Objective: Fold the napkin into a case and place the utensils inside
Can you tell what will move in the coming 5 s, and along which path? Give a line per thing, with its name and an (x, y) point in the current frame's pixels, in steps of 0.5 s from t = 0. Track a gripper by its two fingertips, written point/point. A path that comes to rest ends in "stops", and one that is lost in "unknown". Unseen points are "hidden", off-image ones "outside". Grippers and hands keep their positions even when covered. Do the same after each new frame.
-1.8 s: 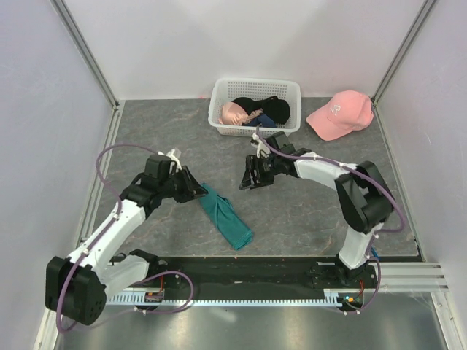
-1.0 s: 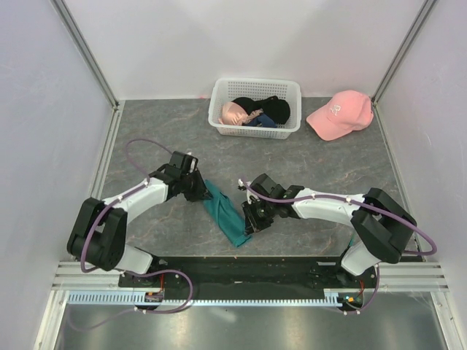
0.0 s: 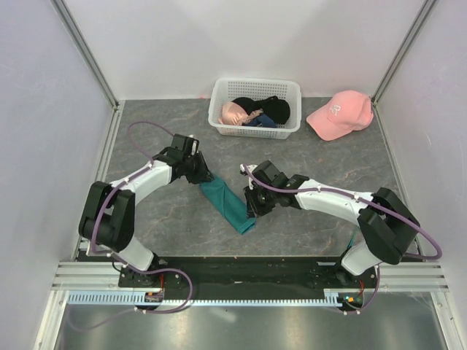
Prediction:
teal cloth napkin: (228, 204) (225, 198) (223, 197) (222, 197) (223, 198) (223, 199) (229, 220) stops
robot's left gripper: (211, 179)/(213, 178) (214, 177)/(215, 176) (213, 168)/(215, 167) (206, 172)/(207, 171) (202, 173)/(205, 171) (202, 187)/(203, 186) (209, 228)/(211, 227) (223, 232)/(227, 230) (235, 214)/(238, 214) (237, 211)/(240, 211) (235, 208)/(238, 207)
robot's right gripper: (247, 217)/(249, 216) (241, 226)/(242, 225) (239, 224)/(240, 223) (244, 222)/(245, 221) (247, 201)/(258, 197) (279, 186)/(292, 189) (307, 180)/(321, 186) (337, 189)/(350, 198) (344, 192)/(362, 205) (338, 197)/(355, 209) (328, 183)/(332, 186)

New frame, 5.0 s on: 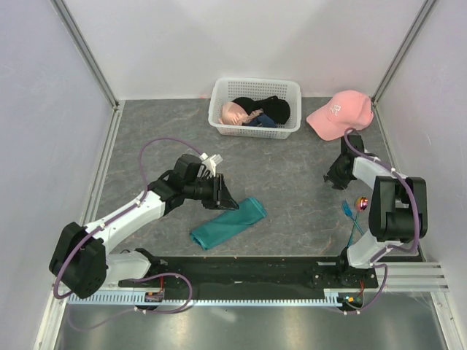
blue metal fork: (358, 225) (360, 221) (365, 214) (344, 205) (333, 203) (329, 202) (325, 202) (320, 203) (311, 200) (278, 197) (244, 200)
iridescent spoon: (355, 222) (357, 219) (361, 212) (344, 205) (333, 201) stops
robot's left gripper: (235, 207)/(238, 207) (235, 208)/(240, 208) (236, 209)/(241, 208) (236, 207)/(241, 206) (237, 205)/(241, 204) (237, 205)/(242, 204) (237, 205)/(242, 204) (236, 206)/(241, 205) (236, 207)/(242, 206) (247, 215)/(256, 217) (245, 220)/(246, 221)
robot's right gripper: (327, 181)/(333, 186) (352, 193)/(366, 205) (359, 196)/(364, 199) (346, 181)/(346, 181) (331, 175)/(343, 182) (334, 198)/(338, 199) (328, 189)/(336, 192) (314, 193)/(322, 194) (315, 193)/(315, 193) (274, 180)/(274, 180) (250, 190)/(250, 190)

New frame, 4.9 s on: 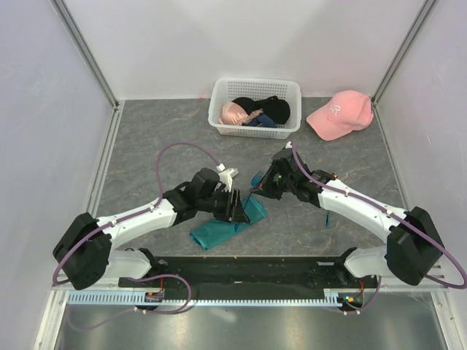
blue metal fork: (247, 201) (231, 198) (231, 204) (231, 208) (231, 208) (231, 206) (238, 201) (245, 199) (247, 203) (246, 209) (240, 218)
robot's left gripper: (243, 219)/(249, 221) (231, 218)/(231, 218) (230, 229)/(230, 229) (229, 229)/(229, 229) (230, 230)/(230, 230) (229, 230)/(229, 230) (213, 214)/(213, 214) (204, 227)/(204, 227) (202, 232)/(202, 232) (201, 237)/(201, 237) (201, 239)/(201, 239)
robot's right gripper: (252, 190)/(252, 190) (259, 181)/(270, 181) (251, 180)/(255, 178) (257, 169)/(263, 166) (248, 180)/(252, 178) (247, 183)/(247, 183) (265, 177)/(265, 177) (268, 181)/(268, 181) (268, 182)/(268, 182) (270, 188)/(270, 188) (260, 198)/(260, 198)

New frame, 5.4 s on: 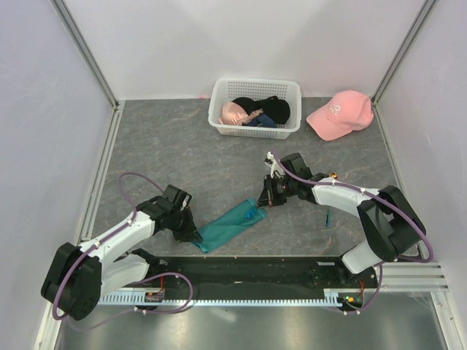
iridescent spoon: (330, 200) (330, 200) (330, 200) (330, 200) (326, 198) (285, 196) (271, 197) (257, 208) (247, 216) (247, 212) (253, 201)
robot's left gripper: (201, 239)/(201, 239) (202, 237)/(202, 237) (210, 215)/(218, 212) (225, 217)/(232, 216) (235, 215)/(248, 215) (260, 212)/(276, 215) (271, 216)/(271, 216) (246, 231)/(246, 231) (244, 237)/(244, 237) (228, 225)/(236, 225) (206, 228)/(206, 228)
robot's right gripper: (256, 207)/(256, 207) (255, 214)/(256, 214) (296, 170)/(314, 175) (323, 188)/(335, 192) (326, 191)/(326, 191) (286, 186)/(286, 186) (273, 187)/(273, 187) (269, 182)/(274, 180) (263, 190)/(268, 187) (265, 189)/(265, 189) (277, 184)/(277, 184)

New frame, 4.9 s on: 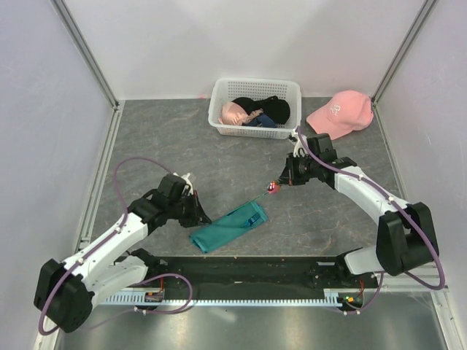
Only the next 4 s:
iridescent spoon: (253, 200) (251, 205) (249, 209) (247, 210) (245, 212) (238, 216) (229, 223) stops
robot's left gripper: (211, 222)/(211, 222) (200, 232)/(200, 232) (198, 236)/(198, 236) (198, 238)/(198, 238) (198, 239)/(198, 239) (198, 239)/(198, 239) (198, 239)/(198, 239) (199, 230)/(205, 227) (208, 212)/(217, 209)
robot's right gripper: (277, 183)/(277, 183) (275, 187)/(275, 187) (268, 188)/(268, 188) (262, 191)/(262, 191) (268, 191)/(268, 191) (254, 197)/(254, 197) (247, 209)/(247, 209) (243, 210)/(251, 209) (251, 190)/(272, 186)

